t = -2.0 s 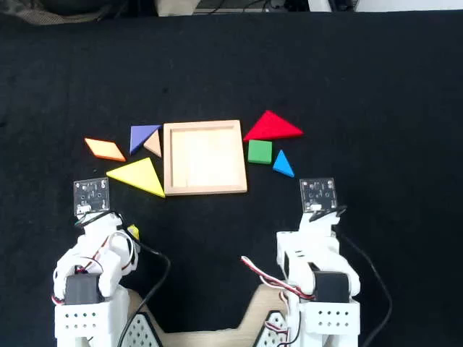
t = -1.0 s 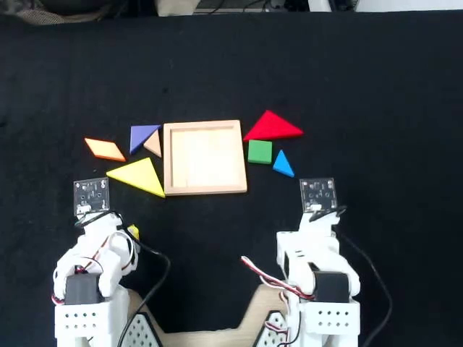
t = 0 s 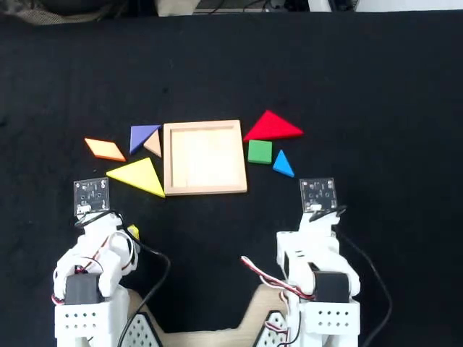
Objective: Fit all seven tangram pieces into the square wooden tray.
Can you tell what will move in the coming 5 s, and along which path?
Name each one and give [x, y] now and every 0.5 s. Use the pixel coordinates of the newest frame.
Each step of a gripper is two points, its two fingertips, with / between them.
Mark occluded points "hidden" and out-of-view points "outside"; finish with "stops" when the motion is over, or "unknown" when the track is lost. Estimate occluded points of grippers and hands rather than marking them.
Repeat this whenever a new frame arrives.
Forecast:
left gripper: [116, 233]/[135, 227] [116, 233]/[135, 227] [116, 233]/[135, 227] [109, 209]/[129, 204] [101, 185]/[124, 182] [61, 147]/[91, 142] [14, 234]/[51, 227] [1, 277]/[17, 264] [0, 289]/[8, 276] outside outside
right gripper: [298, 233]/[302, 233] [298, 233]/[302, 233] [298, 233]/[302, 233] [297, 210]/[302, 210] [296, 187]/[301, 187] [325, 147]/[332, 147] [357, 213]/[368, 212] [382, 196]/[393, 195] [375, 194]/[392, 192] outside outside

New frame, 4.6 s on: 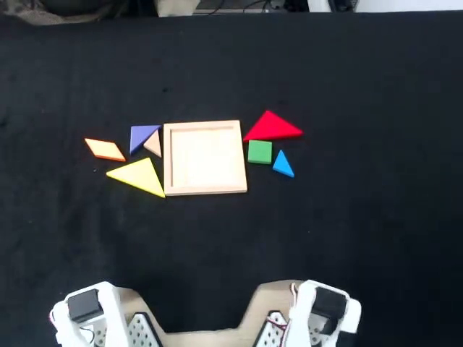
left gripper: outside outside [30, 58]/[68, 52] [84, 107]/[114, 102] [101, 134]/[127, 129] [102, 149]/[124, 143] stops
right gripper: outside outside [402, 47]/[424, 43] [329, 107]/[351, 99] [289, 142]/[306, 128] [273, 152]/[286, 135] [275, 141]/[284, 122] [281, 135]/[285, 114] [275, 137]/[277, 116] [269, 136]/[271, 115] [272, 136]/[274, 116]

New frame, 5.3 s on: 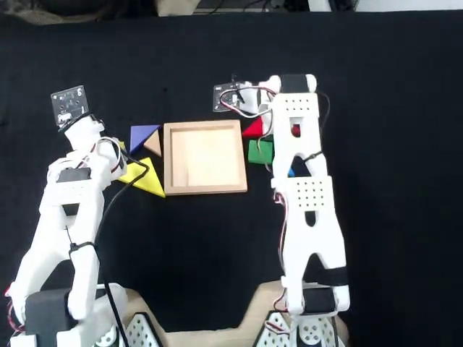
large red triangle: [271, 126] [284, 116] [284, 116] [284, 117] [284, 130] [277, 137] [275, 138] [275, 138] [275, 138] [274, 137] [268, 135]
green square: [260, 152] [260, 152] [260, 152] [260, 152] [260, 152] [260, 157] [260, 158] [260, 158] [260, 158] [260, 158] [259, 162]
right gripper: [273, 136]/[276, 116] [287, 127]/[290, 107] [288, 124]/[294, 103] [287, 124]/[296, 105] [289, 131]/[297, 111] [293, 124]/[300, 103] [292, 137]/[296, 114] [286, 146]/[288, 119] [282, 150]/[282, 123] [280, 150]/[281, 126] [279, 142]/[279, 125]

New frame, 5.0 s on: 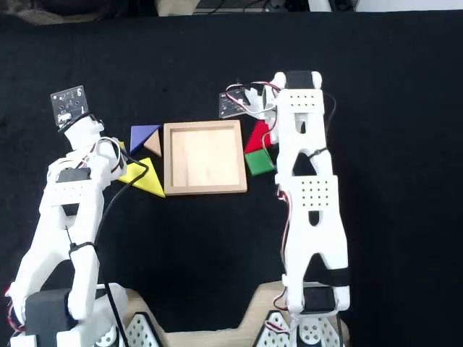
large red triangle: [268, 135] [263, 129] [257, 126] [258, 127] [267, 130] [294, 142] [302, 142] [302, 143] [302, 143] [302, 140] [302, 137]
right gripper: [279, 142]/[279, 125] [276, 132]/[278, 119] [264, 130]/[265, 117] [258, 123]/[260, 110] [268, 126]/[270, 113] [301, 132]/[304, 116] [319, 134]/[324, 112] [308, 149]/[312, 123] [303, 152]/[308, 129] [304, 148]/[310, 129] [304, 145]/[310, 127]

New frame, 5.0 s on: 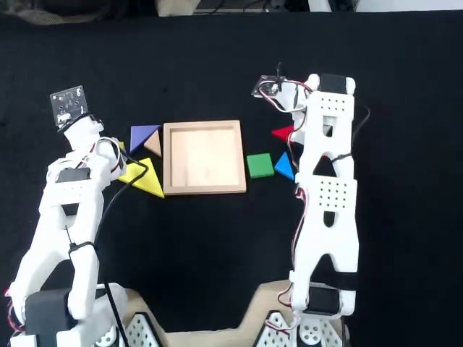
large red triangle: [302, 137] [302, 137] [309, 121] [257, 134] [210, 148] [196, 160] [200, 164] [204, 170] [207, 175] stops
left gripper: [102, 151]/[123, 144] [102, 151]/[123, 144] [102, 151]/[123, 144] [99, 151]/[120, 144] [97, 151]/[117, 144] [97, 151]/[117, 144] [97, 151]/[117, 144] [97, 151]/[117, 144] [97, 151]/[117, 144] [97, 151]/[117, 144] [95, 158]/[115, 149]
right gripper: [304, 145]/[310, 127] [304, 145]/[310, 127] [310, 130]/[317, 111] [261, 143]/[264, 124] [215, 158]/[216, 139] [201, 170]/[202, 151] [204, 173]/[204, 151] [202, 170]/[203, 146] [202, 159]/[205, 135] [211, 125]/[224, 107] [227, 130]/[245, 114]

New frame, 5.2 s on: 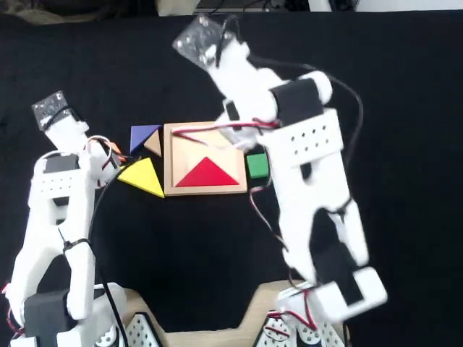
large yellow triangle: [140, 176] [140, 176] [140, 176] [140, 176] [140, 176] [138, 179] [127, 183] stops
left gripper: [94, 164]/[113, 155] [101, 164]/[122, 156] [115, 170]/[135, 163] [133, 172]/[153, 167] [141, 170]/[161, 166] [135, 176]/[156, 173] [111, 180]/[134, 177] [95, 176]/[126, 170] [107, 173]/[150, 164] [110, 181]/[151, 171] [112, 184]/[152, 174]
right gripper: [233, 148]/[252, 132] [260, 173]/[279, 163] [265, 194]/[284, 186] [277, 194]/[297, 188] stops

